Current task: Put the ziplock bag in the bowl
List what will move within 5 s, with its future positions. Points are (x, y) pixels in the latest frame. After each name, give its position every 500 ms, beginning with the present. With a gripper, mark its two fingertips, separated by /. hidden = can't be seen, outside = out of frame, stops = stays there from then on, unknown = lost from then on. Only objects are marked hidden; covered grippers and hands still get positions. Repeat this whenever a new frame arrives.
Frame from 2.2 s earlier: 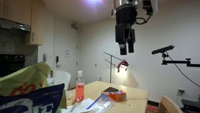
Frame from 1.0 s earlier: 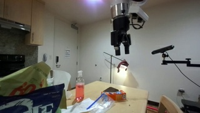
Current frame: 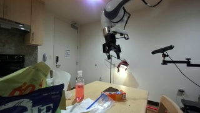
gripper: (118, 59)/(109, 60) (120, 64)/(111, 65) (119, 67)/(110, 68) (121, 80)/(111, 81) (119, 85)/(109, 85) (119, 85)/(109, 86) (118, 87)/(108, 87) (119, 95)/(109, 95) (114, 93)/(104, 94) (113, 94)/(102, 95) (112, 94)/(102, 95)

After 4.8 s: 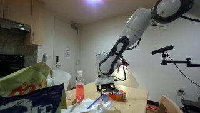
clear ziplock bag: (102, 105) (102, 105) (102, 105) (101, 105) (100, 105) (99, 103) (92, 99) (93, 102) (91, 106) (81, 104) (71, 99)
gripper: (112, 94)/(102, 95) (111, 96)/(101, 96) (109, 96)/(99, 97) (108, 98)/(98, 98) (106, 99)/(100, 99) (98, 93)/(97, 93) (90, 85)/(90, 85) (93, 90)/(92, 90) (87, 97)/(86, 97) (77, 89)/(77, 89) (72, 82)/(71, 82)

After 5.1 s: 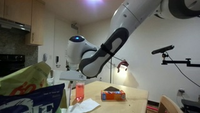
clear ziplock bag: (69, 99) (69, 99) hidden hidden hidden (57, 93) (63, 93) (64, 91) (63, 88) (60, 83) (53, 72)
green snack bag: (31, 90) (30, 90) (25, 88) (18, 84) (17, 82) (20, 83) (23, 86) (24, 86) (23, 86) (24, 86) (26, 88)
gripper: (72, 82)/(71, 82) (71, 84)/(70, 84) (47, 95)/(46, 95) (34, 95)/(33, 95) (38, 86)/(37, 86) (53, 73)/(52, 73) (66, 67)/(65, 67) (73, 67)/(72, 67) (67, 67)/(66, 67) (68, 54)/(67, 54) (59, 47)/(58, 47)

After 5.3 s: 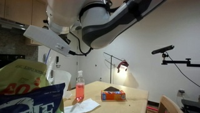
clear ziplock bag: (48, 65) (45, 64) (43, 62) (23, 56) hidden hidden hidden hidden (4, 83) (6, 88) (9, 95)
green snack bag: (27, 90) (27, 91) (27, 92) (27, 91) (27, 91) (27, 91) (28, 92) (28, 92) (29, 94) (29, 97) (28, 100)
gripper: (54, 44)/(54, 43) (50, 47)/(49, 47) (49, 48)/(48, 47) (23, 37)/(22, 36) outside outside outside outside outside (26, 89)/(24, 89) (19, 97)/(17, 97)

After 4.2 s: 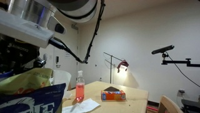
clear ziplock bag: (4, 83) (7, 90) (10, 97) (12, 104) (15, 109) hidden hidden hidden hidden hidden hidden
green snack bag: (29, 94) (28, 98) (28, 101) (32, 105) (44, 110) (53, 111) (52, 110) (49, 110) (46, 110) stops
dark blue snack bag: (33, 103) (35, 104) (37, 106) (42, 108) (58, 111) (70, 112) (66, 112) (63, 111) (61, 111) (59, 111) (58, 111)
gripper: (9, 86)/(7, 85) (27, 93)/(25, 93) (18, 102)/(16, 102) (17, 105)/(15, 105) outside outside outside outside outside outside outside

